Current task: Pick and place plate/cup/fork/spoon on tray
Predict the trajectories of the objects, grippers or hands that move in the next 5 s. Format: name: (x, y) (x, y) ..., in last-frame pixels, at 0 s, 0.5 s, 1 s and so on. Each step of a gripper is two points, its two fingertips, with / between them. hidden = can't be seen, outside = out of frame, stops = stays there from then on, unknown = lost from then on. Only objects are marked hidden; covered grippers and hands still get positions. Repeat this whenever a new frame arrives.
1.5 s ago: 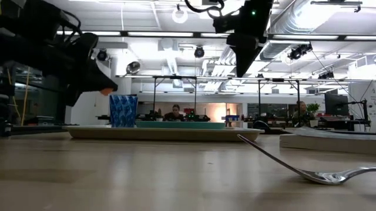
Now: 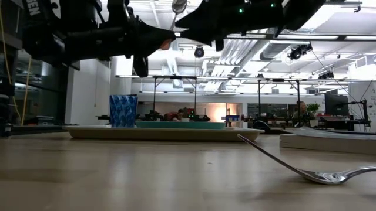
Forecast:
spoon with orange handle: (173, 25) (173, 26) (173, 28) (179, 48) (184, 68) (182, 70) (180, 70) (182, 68) (183, 64) (183, 65) (185, 75)
robot's left gripper: (175, 36)/(175, 36) (175, 34)/(175, 34) (175, 39)/(175, 39) (175, 46)/(174, 39) (178, 40)/(178, 33) (182, 43)/(185, 37) (181, 47)/(183, 45) (174, 40)/(178, 39) (179, 48)/(184, 42) (186, 45)/(191, 40) (185, 48)/(186, 48)
robot's right gripper: (176, 25)/(180, 34) outside/(181, 11) (181, 10)/(181, 11) (208, 29)/(208, 29) (187, 51)/(187, 51) (187, 47)/(187, 47) (187, 46)/(187, 46) (190, 46)/(190, 46) (188, 41)/(188, 41) (190, 45)/(190, 45) (190, 47)/(190, 47)

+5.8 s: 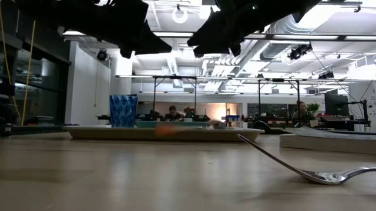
spoon with orange handle: (189, 128) (207, 132) (207, 132) (206, 132) (206, 132) (207, 129) (214, 107) (216, 59) (201, 25) (189, 7) (177, 17)
beige tray: (163, 133) (163, 133) (163, 133) (163, 133) (161, 133) (154, 133) stops
robot's left gripper: (171, 49)/(171, 49) (172, 48)/(173, 48) (162, 28)/(162, 28) (152, 2)/(152, 2) (152, 2)/(152, 2) (152, 3)/(152, 3) (152, 5)/(152, 5) (151, 17)/(151, 13) (180, 34)/(182, 25) (148, 9)/outside outside
robot's right gripper: (189, 45)/(194, 52) (194, 44)/(199, 52) (228, 108)/(234, 115) (200, 133)/(213, 142) (195, 131)/(210, 140) (197, 139)/(199, 140) (205, 115)/(205, 115) (211, 68)/(211, 68) (192, 33)/(192, 33) (173, 5)/(173, 5) (164, 12)/(164, 12)

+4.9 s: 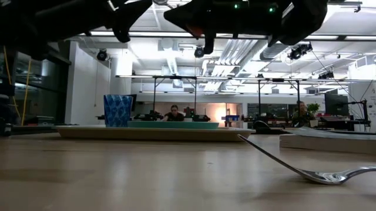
spoon with orange handle: (177, 16) (176, 20) (175, 23) (175, 25) (157, 40) (121, 88) (122, 95) (124, 98) (127, 98) (123, 106) (120, 113)
robot's left gripper: outside (156, 8)/outside (156, 7)/(156, 4) (154, 18)/(154, 18) (141, 24)/(141, 24) (122, 66)/(122, 66) (127, 77)/(127, 77) (123, 75)/(123, 75) (130, 75)/(131, 75) (123, 77)/(123, 77) (128, 102)/(128, 102)
robot's right gripper: (165, 15)/(165, 15) (164, 18)/(164, 18) (164, 26)/(164, 26) (165, 24)/(166, 28) (184, 25)/(188, 39) (200, 22)/(204, 33) (200, 28)/(205, 39) stops

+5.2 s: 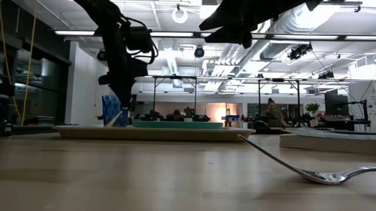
spoon with orange handle: (118, 116) (117, 119) (116, 122) (115, 124) hidden hidden hidden hidden hidden hidden hidden
robot's left gripper: (127, 106)/(127, 106) (129, 119)/(129, 119) (130, 120)/(130, 120) (131, 119)/(132, 120) (135, 117)/(137, 117) (158, 80)/(160, 79) outside outside outside stops
robot's right gripper: (200, 29)/(205, 40) (201, 29)/(205, 40) (200, 29)/(205, 40) (200, 29)/(205, 40) (200, 29)/(205, 40) (200, 29)/(205, 40) (201, 29)/(205, 40) (200, 29)/(205, 39) (200, 27)/(204, 38) outside outside

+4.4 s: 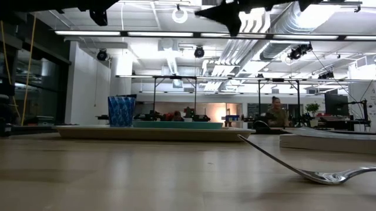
fork with red handle: (335, 172) (335, 172) (335, 172) (335, 172) (336, 171) (314, 150) (266, 103) (226, 62) (208, 45) (195, 35) (183, 32)
robot's left gripper: outside outside outside outside outside outside outside outside outside (160, 7)/outside (166, 18)/(171, 10)
robot's right gripper: outside/(196, 15) outside outside/(356, 49) outside outside outside (302, 97)/(300, 97) (255, 79)/(255, 79) (183, 40)/(184, 40) (187, 32)/(188, 32) (175, 42)/(177, 42)

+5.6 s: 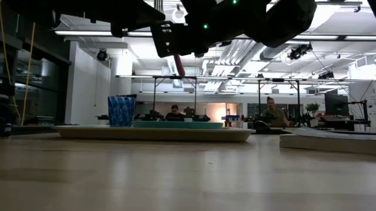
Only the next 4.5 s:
fork with red handle: (170, 36) (153, 35) (121, 31) (106, 75) (113, 99) (119, 102) (123, 102) (128, 97) (124, 79) (121, 73)
robot's left gripper: (162, 21)/(165, 18) (161, 25)/(162, 25) (124, 12)/(124, 12) (115, 64)/(115, 64) (129, 88)/(129, 88) (130, 94)/(130, 94) (135, 92)/(135, 92) (143, 90)/(143, 90) (136, 67)/(136, 67) (127, 59)/(127, 59)
robot's right gripper: (171, 47)/(172, 47) (167, 48)/(180, 46) (190, 55)/(205, 46) (203, 79)/(216, 71) stops

